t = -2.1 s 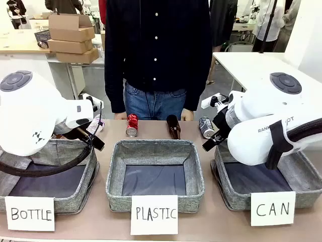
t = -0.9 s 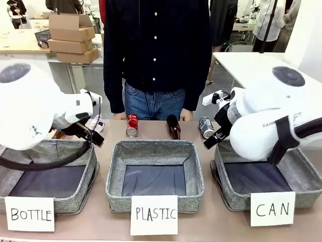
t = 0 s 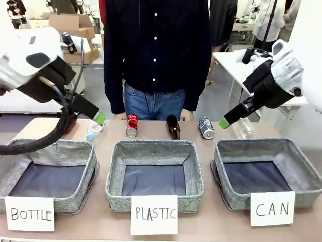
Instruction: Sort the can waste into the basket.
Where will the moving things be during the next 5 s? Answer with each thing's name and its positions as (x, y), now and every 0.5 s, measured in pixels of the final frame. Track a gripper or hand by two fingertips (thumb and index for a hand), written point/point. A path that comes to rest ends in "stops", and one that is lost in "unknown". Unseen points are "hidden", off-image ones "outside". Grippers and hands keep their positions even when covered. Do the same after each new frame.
dark brown glass bottle: (174, 127) (174, 127) (174, 127) (169, 102) (157, 41) (150, 5) hidden hidden hidden hidden hidden
hand on the left: (125, 120)/(121, 125) (125, 120)/(121, 125) (125, 120)/(121, 125) (125, 120)/(121, 125) (124, 120)/(120, 125) (124, 119)/(120, 125) (124, 119)/(120, 125) (122, 121)/(117, 127) (107, 133)/(95, 142) (91, 145)/(73, 157) (75, 157)/(50, 171)
hand on the right: (182, 120)/(186, 124) (181, 120)/(186, 123) (177, 116)/(185, 122) (168, 93)/(179, 96) (158, 44)/(163, 37) (155, 9)/(158, 1) (160, 1)/(165, 0) (163, 6)/(168, 6) (167, 34)/(172, 34) (171, 62)/(176, 63) (176, 90)/(179, 91)
robot's left gripper: (103, 119)/(85, 110) (66, 81)/(76, 93) (76, 71)/(87, 94) (66, 66)/(81, 91) (68, 67)/(82, 92) (66, 96)/(61, 108) (73, 109)/(62, 115) (45, 102)/(45, 103) (45, 102)/(45, 103) (45, 102)/(45, 103) (20, 100)/(28, 97)
robot's right gripper: (240, 115)/(222, 123) (248, 107)/(250, 90) (251, 99)/(260, 70) (254, 100)/(266, 68) stops

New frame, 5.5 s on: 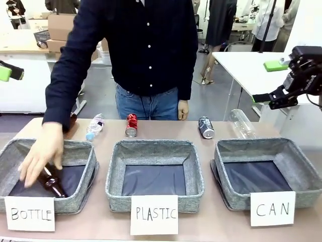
red soda can: (132, 125) (132, 125) (132, 125) (132, 125) (132, 125) (132, 125) (132, 125) (131, 125) (128, 125) (123, 120) (117, 110)
large clear plastic bottle: (243, 126) (243, 126) (243, 126) (243, 126) (243, 126) (243, 126) (220, 78) (198, 31) hidden (151, 125) (154, 178)
hand on the left: (60, 168)/(28, 186) (109, 100)/(105, 107) (119, 119)/(115, 125) (117, 119)/(113, 125) (121, 119)/(117, 124) (127, 119)/(123, 124) outside outside outside outside outside
hand on the right: (180, 118)/(183, 120) (179, 119)/(183, 122) (174, 119)/(178, 122) (174, 119)/(178, 122) (184, 117)/(189, 119) (214, 105)/(227, 104) (199, 72)/(212, 72) (175, 33)/(185, 35) (162, 22)/(170, 24) (158, 119)/(170, 129) (157, 153)/(164, 171)
robot's left gripper: (10, 76)/(24, 74) (12, 80)/(26, 78) (78, 93)/(71, 89) (130, 100)/(115, 97) (132, 99)/(117, 96) (135, 110)/(119, 111) (141, 123)/(124, 124) (137, 128)/(130, 128) (134, 127)/(130, 127) (133, 123)/(126, 123) (127, 106)/(121, 106)

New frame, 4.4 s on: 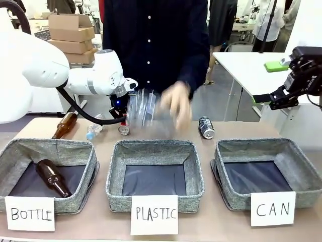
red soda can: (125, 124) (116, 108) (120, 118) (124, 127) (140, 135) (202, 139) (264, 142) (266, 170) (266, 180) stops
amber glass bottle: (65, 126) (65, 126) (65, 126) (65, 126) (65, 126) (65, 126) (65, 126) hidden (144, 5) hidden hidden
large clear plastic bottle: (150, 112) (153, 178) (154, 178) stops
hand on the right: (158, 109)/(172, 118) (155, 155)/(164, 175) (162, 143)/(168, 156) (168, 130)/(173, 138) (173, 120)/(177, 123) (175, 120)/(179, 123) (177, 120)/(181, 123) (181, 120)/(185, 123) stops
robot's left gripper: (134, 125)/(127, 125) (128, 111)/(121, 111) (109, 132)/(107, 129) (101, 148)/(102, 143) (163, 145)/(165, 137) (251, 137)/(255, 127) (268, 154)/(273, 142) (265, 153)/(271, 138) (247, 154)/(252, 138) (192, 143)/(191, 132) (138, 139)/(132, 132)
robot's right gripper: (254, 99)/(265, 68) (254, 99)/(265, 68) (254, 99)/(265, 68) (254, 99)/(265, 68) (286, 104)/(285, 81) outside outside outside outside (307, 119)/(293, 104) (257, 115)/(248, 98)

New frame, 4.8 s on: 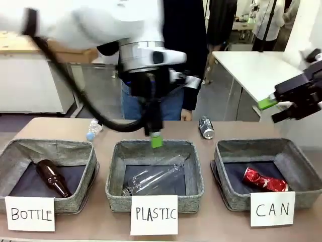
dark brown glass bottle: (53, 178) (53, 178) (53, 178) (53, 178) (53, 178) (50, 180) (39, 183) (33, 185) stops
amber glass bottle: hidden hidden hidden (138, 12) (85, 123) (70, 172) (66, 177) stops
small plastic bottle with blue cap: (96, 127) (96, 127) (96, 127) (96, 127) (96, 127) (96, 127) (96, 127) (96, 127) (96, 127) (96, 127) (109, 121)
hand on the left: outside outside (143, 0)/(137, 0) (144, 3)/(136, 1) (95, 118)/(76, 125) (80, 165)/(64, 176) (101, 119)/(94, 127) (115, 106)/(112, 111) (119, 118)/(115, 123) (120, 110)/(116, 115) (121, 117)/(107, 120)
hand on the right: (182, 120)/(186, 123) (182, 120)/(186, 123) (183, 120)/(187, 123) (182, 120)/(187, 123) (182, 120)/(186, 122) (182, 119)/(185, 121) (180, 119)/(183, 122) (176, 119)/(180, 122) (174, 119)/(178, 122) (174, 119)/(178, 122) (179, 119)/(183, 122)
robot's left gripper: (162, 147)/(156, 136) (98, 122)/(96, 126) (81, 103)/(81, 115) (85, 107)/(85, 117) stops
robot's right gripper: (276, 121)/(263, 107) (225, 102)/(223, 74) (218, 97)/(218, 66) (217, 97)/(218, 66) (218, 97)/(218, 66) (210, 108)/(198, 87) (214, 114)/(194, 105) (205, 115)/(186, 105) (212, 127)/(193, 123) (215, 123)/(196, 121) (215, 128)/(196, 127)

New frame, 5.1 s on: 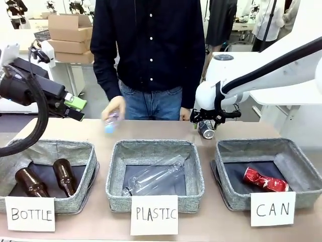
black and silver can: (206, 128) (205, 128) (204, 128) (210, 120) (232, 124) (250, 138) (251, 156) (244, 178) stops
small plastic bottle with blue cap: (113, 119) hidden hidden (125, 165) (125, 173) (125, 178) stops
hand on the left: (121, 119)/(105, 123) (153, 0)/(146, 0) (151, 0)/(145, 0) (145, 92)/(132, 97) (138, 134)/(126, 141) (127, 120)/(120, 126) (116, 120)/(112, 125) (113, 121)/(109, 126) (112, 119)/(108, 126) (118, 119)/(114, 125) (121, 119)/(117, 125)
hand on the right: (181, 119)/(185, 122) (182, 119)/(186, 122) (182, 119)/(186, 122) (182, 119)/(186, 122) (184, 119)/(187, 122) (181, 119)/(185, 122) (177, 119)/(181, 123) (174, 119)/(178, 122) (174, 119)/(178, 121) (178, 119)/(181, 122) (179, 119)/(183, 122)
robot's right gripper: (215, 129)/(196, 127) (206, 131)/(202, 131) (208, 130)/(200, 130) (211, 125)/(202, 123) (236, 123)/(226, 123) (261, 146)/(251, 146) (268, 145)/(249, 146) (267, 144)/(248, 144) (258, 138)/(238, 132) (228, 100)/(226, 74) (231, 109)/(224, 87)

